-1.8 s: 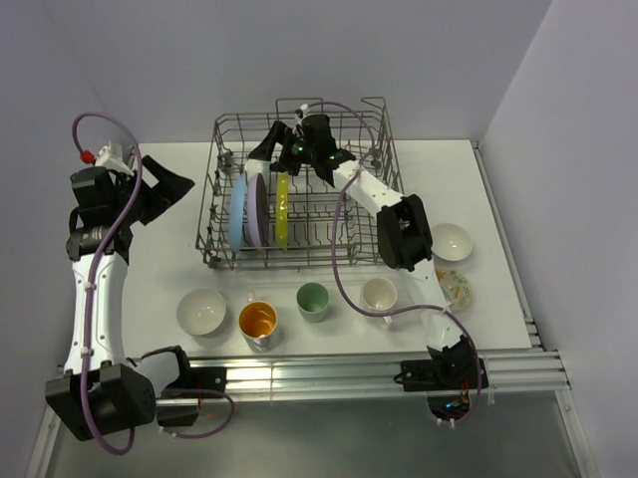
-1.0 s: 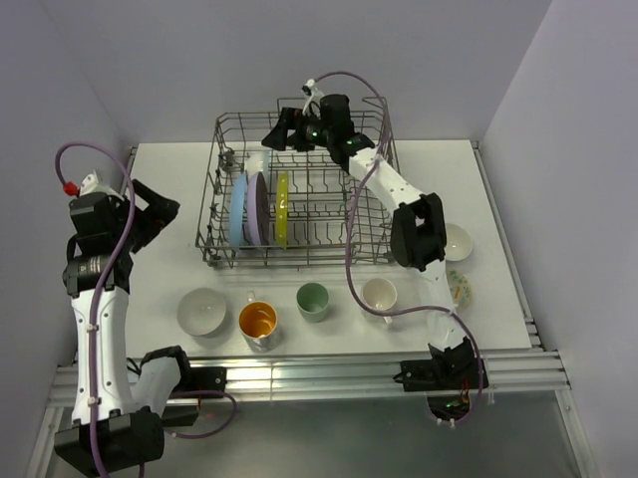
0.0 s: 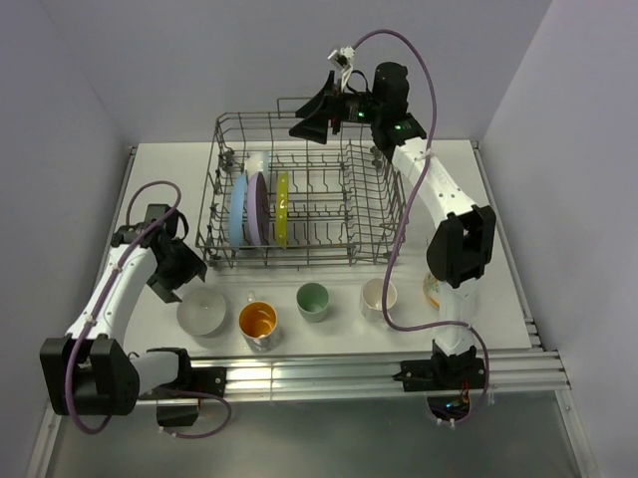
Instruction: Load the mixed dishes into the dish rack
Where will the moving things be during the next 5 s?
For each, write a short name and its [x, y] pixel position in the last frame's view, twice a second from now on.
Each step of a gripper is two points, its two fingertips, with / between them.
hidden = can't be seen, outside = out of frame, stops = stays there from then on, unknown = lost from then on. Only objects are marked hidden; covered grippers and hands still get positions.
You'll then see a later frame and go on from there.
white bowl: [201, 312] [201, 312] [201, 312] [201, 312] [204, 309] [206, 306] [207, 304] [207, 304] [208, 302] [211, 300] [210, 294]
robot's left gripper: [179, 299]/[201, 280] [176, 310]/[204, 290] [163, 301]/[192, 282] [167, 325]/[189, 304] [169, 323]/[188, 307] [178, 317]/[190, 306] [180, 311]/[185, 304] [179, 318]/[189, 306] [189, 320]/[199, 310] [195, 323]/[202, 316] [198, 317]/[200, 315]
robot's right gripper: [289, 131]/[295, 115] [297, 126]/[301, 114] [316, 114]/[317, 104] [322, 114]/[321, 106] [331, 112]/[329, 105] [333, 112]/[330, 106] [334, 111]/[332, 105] [336, 111]/[334, 105] [337, 111]/[334, 106] [337, 112]/[335, 107] [338, 116]/[335, 111]

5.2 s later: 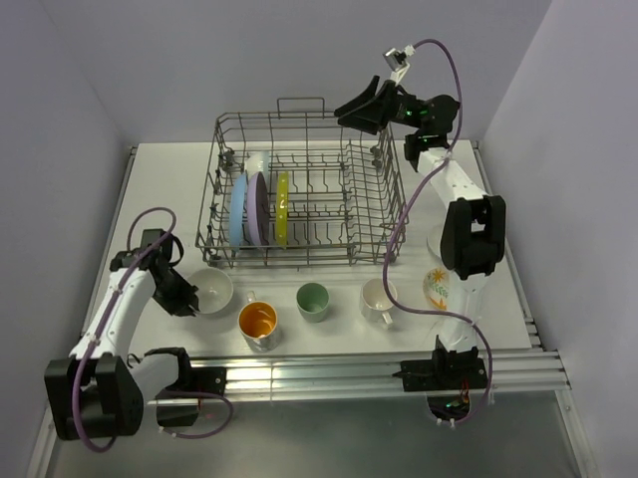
white bowl: [209, 291] [210, 281] [208, 262] [202, 224] [200, 201] [200, 190] [201, 180] [201, 173] [201, 169] [204, 166] [210, 165]
robot's left gripper: [194, 313]/[196, 311] [197, 304]/[199, 301] [199, 292]/[201, 290] [194, 251]/[196, 248] [191, 219]/[193, 216] [191, 208]/[193, 205] [189, 202]/[191, 200] [191, 194]/[193, 192] [191, 192]/[193, 190] [192, 188]/[194, 185] [197, 187]/[199, 185]
robot's right gripper: [337, 121]/[333, 113] [301, 159]/[289, 153] [287, 172]/[273, 167] [273, 165]/[249, 141] [277, 177]/[250, 131] [245, 138]/[230, 81] [224, 162]/[217, 109] [245, 203]/[228, 159] [249, 211]/[229, 169] [251, 206]/[231, 165] [250, 210]/[228, 171]

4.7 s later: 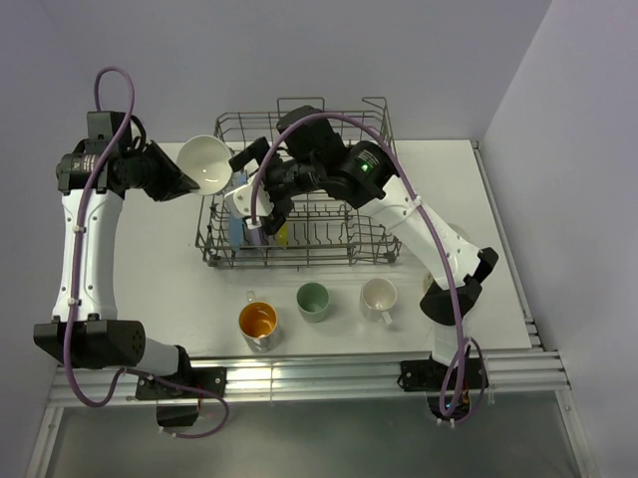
white bowl: [205, 165] [214, 165] [222, 165] [227, 168] [229, 169] [232, 170] [240, 166] [264, 138] [290, 102] [299, 104] [291, 117]
robot's left gripper: [195, 187]/[197, 185] [203, 189]/[205, 187] [212, 190]/[214, 188] [216, 191]/[218, 189] [215, 192]/[222, 187] [214, 197]/[230, 185] [204, 189]/[230, 169] [180, 164]/[209, 145] [170, 180]/[200, 162] [173, 191]/[201, 172] [177, 200]/[204, 183]
robot's right gripper: [252, 206]/[231, 166] [246, 212]/[222, 176] [248, 210]/[227, 185] [241, 198]/[236, 192] [242, 200]/[239, 196] [242, 200]/[240, 197] [249, 197]/[247, 193] [257, 179]/[256, 175] [284, 121]/[285, 117] [285, 106]/[287, 105] [279, 109]/[280, 109]

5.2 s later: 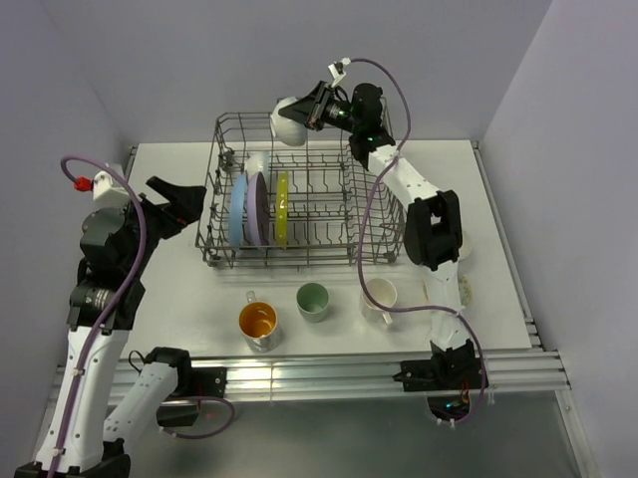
white bowl: [288, 122] [286, 137] [282, 146] [280, 150] [281, 152] [283, 154] [284, 155] [286, 157] [287, 159] [290, 162] [291, 167]
robot's left gripper: [174, 202]/[202, 186] [180, 196]/[208, 180] [180, 200]/[208, 183] [178, 205]/[206, 188] [178, 207]/[205, 190] [178, 207]/[205, 190] [181, 209]/[208, 192] [185, 210]/[211, 193] [186, 210]/[211, 192] [189, 211]/[214, 192] [192, 212]/[216, 192]
robot's right gripper: [278, 112]/[278, 113] [277, 125]/[278, 126] [276, 124]/[277, 126] [275, 131]/[276, 133] [278, 136]/[279, 139] [279, 136]/[279, 139] [281, 136]/[282, 138] [284, 137]/[284, 140] [285, 139]/[286, 142] [288, 141]/[288, 146] [288, 144]/[289, 157]

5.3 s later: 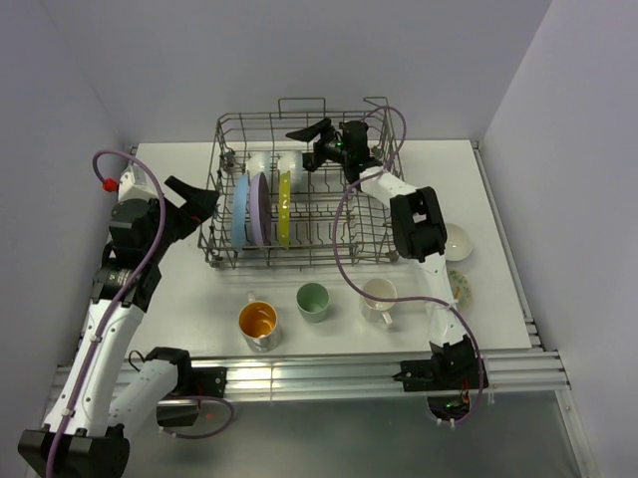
robot's left gripper: [192, 212]/[216, 192] [187, 210]/[211, 192] [184, 215]/[208, 197] [180, 215]/[204, 199] [174, 215]/[200, 199] [160, 212]/[186, 193] [175, 208]/[201, 193] [173, 211]/[199, 199] [174, 214]/[200, 202] stops
robot's right gripper: [287, 136]/[290, 156] [282, 138]/[292, 161] [279, 143]/[297, 162] [291, 135]/[313, 150] [301, 133]/[326, 138] [346, 135]/[368, 111] [458, 168]/[488, 167] [448, 236]/[471, 233] [426, 248]/[444, 241] [424, 252]/[435, 248] [428, 251]/[430, 250]

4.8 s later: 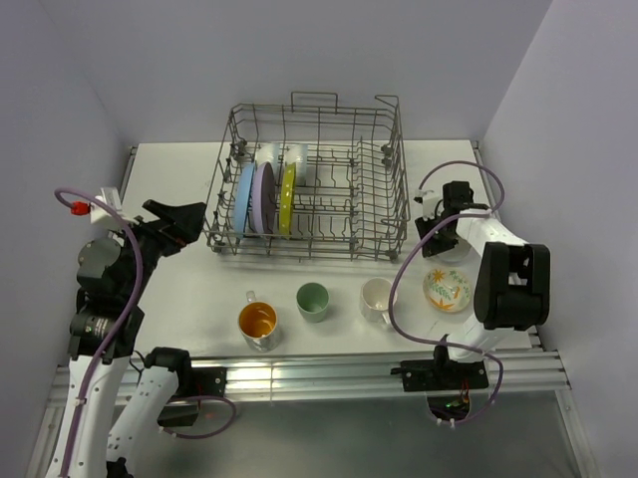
white bowl: [450, 242] [456, 230] [465, 210] [430, 125] [352, 99] [313, 128] [313, 133] [314, 139] [314, 142] stops
robot's left gripper: [176, 215]/[202, 202] [177, 214]/[203, 201] [179, 212]/[205, 198] [184, 206]/[209, 192] [184, 203]/[209, 187] [185, 201]/[208, 183] stops
robot's right gripper: [423, 255]/[430, 253] [430, 247]/[432, 246] [445, 205]/[446, 205] [425, 108]/[427, 108] [328, 100]/[328, 101] [312, 108]/[312, 109] [312, 124]/[312, 125] stops

